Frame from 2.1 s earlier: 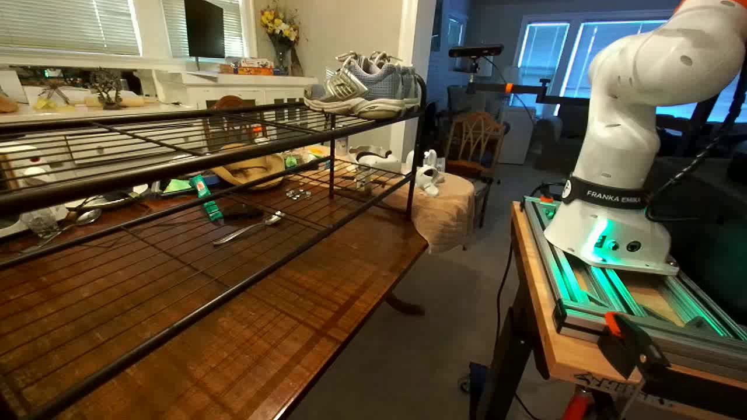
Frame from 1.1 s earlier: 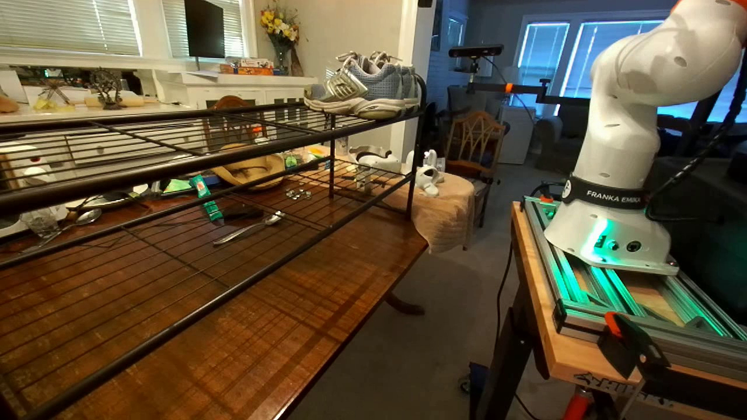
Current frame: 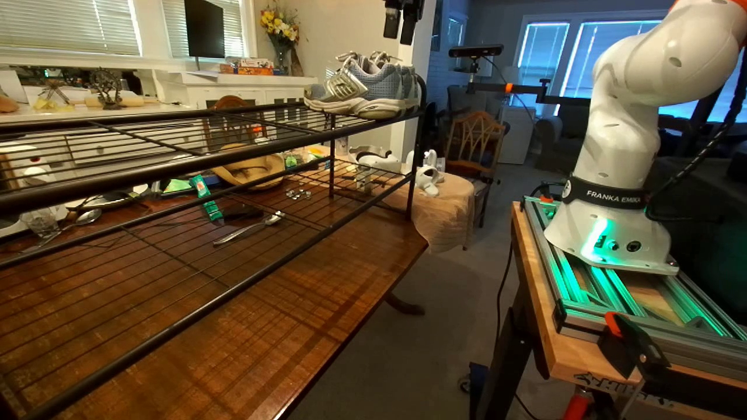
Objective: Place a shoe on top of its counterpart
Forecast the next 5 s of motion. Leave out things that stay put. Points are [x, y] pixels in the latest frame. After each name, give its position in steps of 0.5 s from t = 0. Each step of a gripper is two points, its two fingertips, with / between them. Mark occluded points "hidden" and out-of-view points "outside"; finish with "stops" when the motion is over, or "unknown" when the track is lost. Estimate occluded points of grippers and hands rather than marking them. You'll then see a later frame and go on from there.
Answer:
grey-blue running shoe: [357, 89] [357, 89] [357, 89] [357, 89] [357, 89] [357, 88] [354, 81] [349, 68] [345, 44] [350, 29] [363, 21]
gripper: [404, 45]/[390, 40] [400, 54]/[386, 50] [390, 56]/[376, 53] [382, 68]/[369, 67] [381, 80]/[372, 81] [375, 82]/[372, 82] [368, 71]/[367, 71] [361, 46]/[360, 46] [357, 20]/[356, 19] outside outside

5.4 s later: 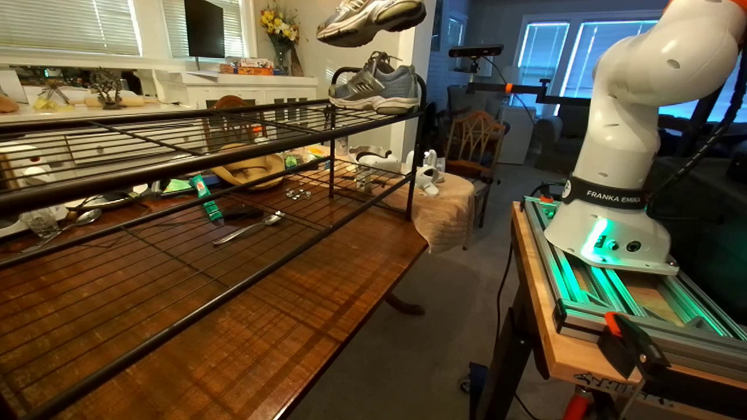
grey-blue running shoe: [372, 14] [378, 22] [383, 28] [385, 32] [383, 34] [380, 37] [376, 38] [372, 38] [368, 32] stops
gripper: outside outside [403, 1]/[403, 0] [405, 8]/[406, 7] [404, 10]/[404, 9] [393, 15]/[392, 14] [387, 16]/[386, 15] [384, 11]/[384, 10] [383, 3]/[382, 2] outside [390, 2]/[390, 1]

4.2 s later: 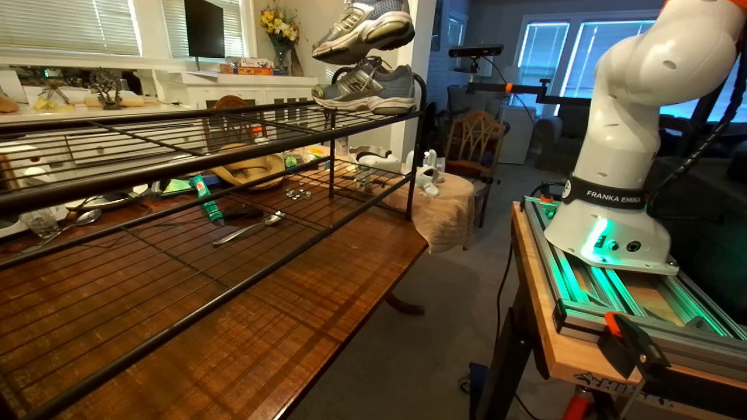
grey-blue running shoe: [366, 28] [369, 30] [369, 31] [370, 32] [369, 34] [364, 46] [354, 65] [344, 84] [340, 93] stops
gripper: outside outside [391, 3]/[392, 2] [393, 5]/[394, 4] [393, 6]/[395, 5] [392, 4]/outside [392, 1]/outside [392, 1]/outside [391, 4]/outside [390, 23]/[396, 21] [381, 45]/[391, 51]

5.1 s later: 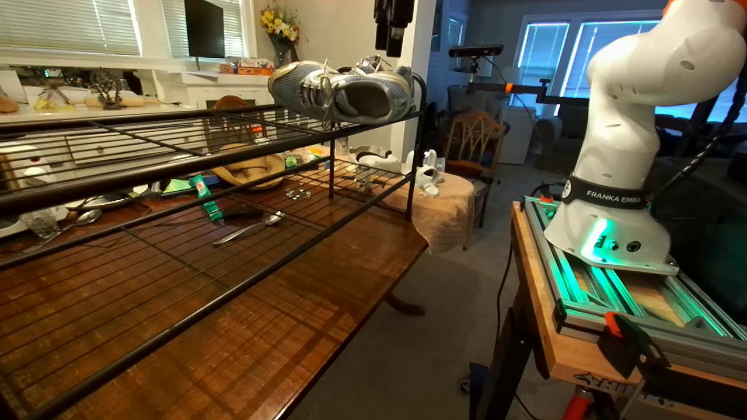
grey-blue running shoe: [340, 93] [340, 93] [340, 93] [337, 92] [336, 92] [336, 92] [339, 81] [341, 69] [336, 45] [352, 36] [361, 39]
gripper: [381, 51]/[393, 59] [380, 56]/[397, 73] [368, 62]/[387, 84] [369, 71]/[382, 88] [362, 62]/[378, 88] [357, 74]/[368, 97] [359, 71]/[362, 81] [362, 57]/[362, 60] [358, 31]/[357, 33] [372, 26]/[370, 26] [378, 32]/[377, 31]

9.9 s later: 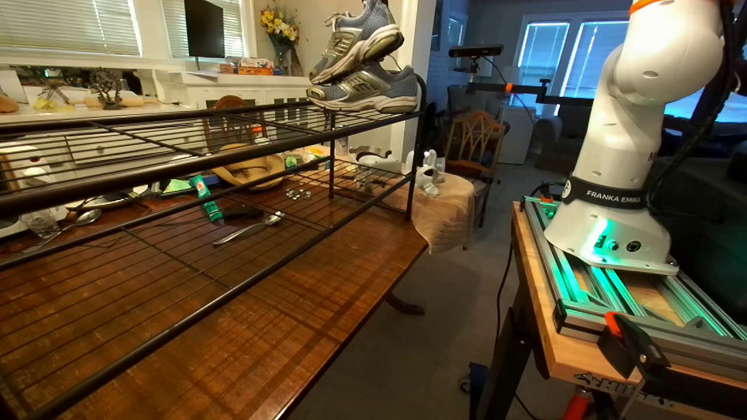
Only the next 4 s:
gripper: [381, 38]/[371, 24] [376, 30]/[366, 15] [368, 21]/[359, 8] [353, 5]/outside outside outside outside outside outside

